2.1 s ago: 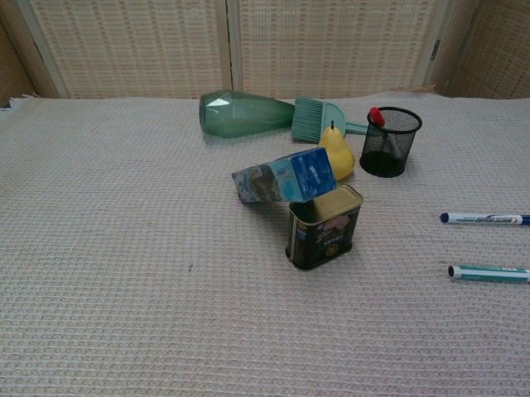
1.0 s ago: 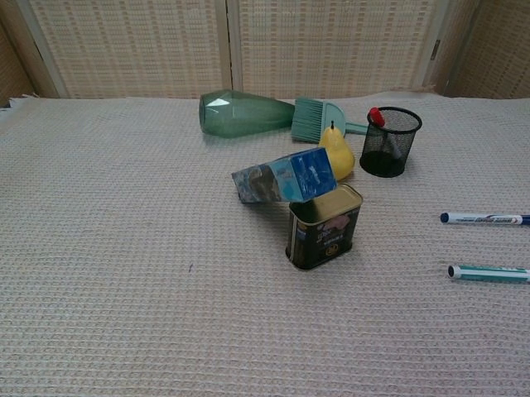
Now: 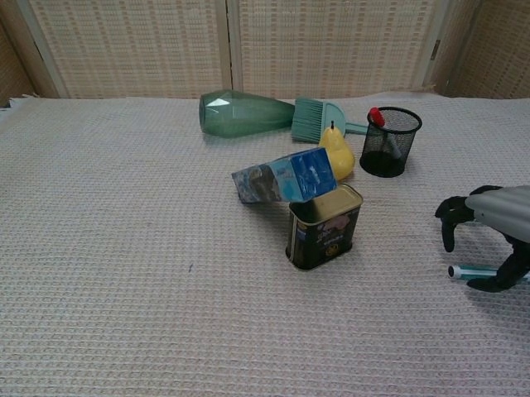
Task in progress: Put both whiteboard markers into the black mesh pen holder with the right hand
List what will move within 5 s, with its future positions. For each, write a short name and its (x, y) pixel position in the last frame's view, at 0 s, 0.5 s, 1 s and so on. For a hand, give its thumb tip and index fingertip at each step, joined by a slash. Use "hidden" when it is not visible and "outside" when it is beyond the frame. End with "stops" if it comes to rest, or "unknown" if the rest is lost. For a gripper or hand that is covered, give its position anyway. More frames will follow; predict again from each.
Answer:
green marker with black cap: (502, 274) (502, 274) (501, 272) (483, 215) (462, 105) (440, 48) (413, 83) (403, 124) (398, 127) stops
right robot hand: (469, 284)/(449, 250) (462, 285)/(450, 259) (456, 280)/(457, 262) (446, 207)/(452, 186) (442, 75)/(454, 60) (430, 15)/(439, 6) (403, 55)/(410, 39) (397, 99)/(403, 83) (401, 86)/(391, 72) (444, 106)/(428, 88) (525, 193)/(490, 163)

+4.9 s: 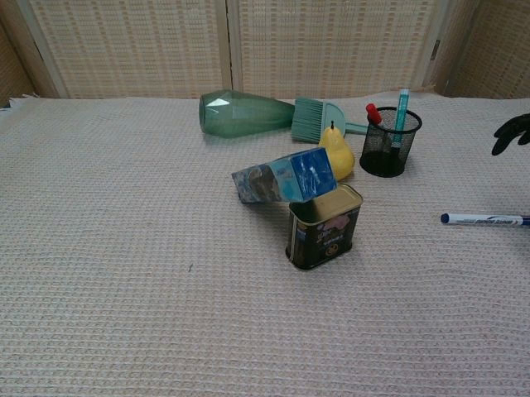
green marker with black cap: (398, 127) (398, 127) (398, 127) (398, 127) (398, 127) (398, 127) (398, 127) (400, 127) (409, 128) (408, 128) (402, 127)
white marker with blue cap: (490, 219) (490, 219) (490, 219) (491, 219) (486, 207) (455, 127) (420, 43) (395, 71) (382, 106) (384, 115) (382, 117)
right robot hand: (528, 186)/(494, 153) (503, 215)/(476, 196) (465, 216)/(448, 205) (463, 221)/(452, 212) (460, 207)/(451, 198) (442, 112)/(436, 100) (421, 10)/(415, 5) (393, 46)/(389, 37) (375, 84)/(372, 75) (379, 79)/(369, 70) (394, 52)/(378, 37)

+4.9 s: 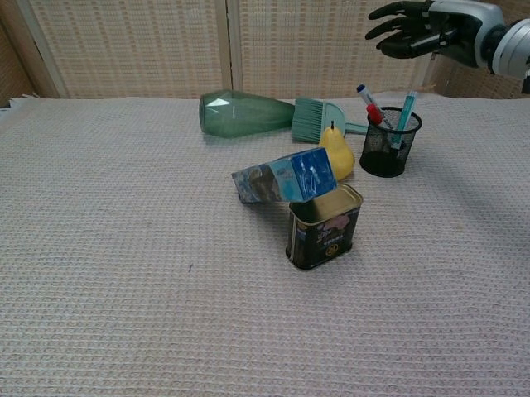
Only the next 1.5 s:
right robot hand: (378, 46)/(366, 37) (458, 77)/(428, 35) outside outside

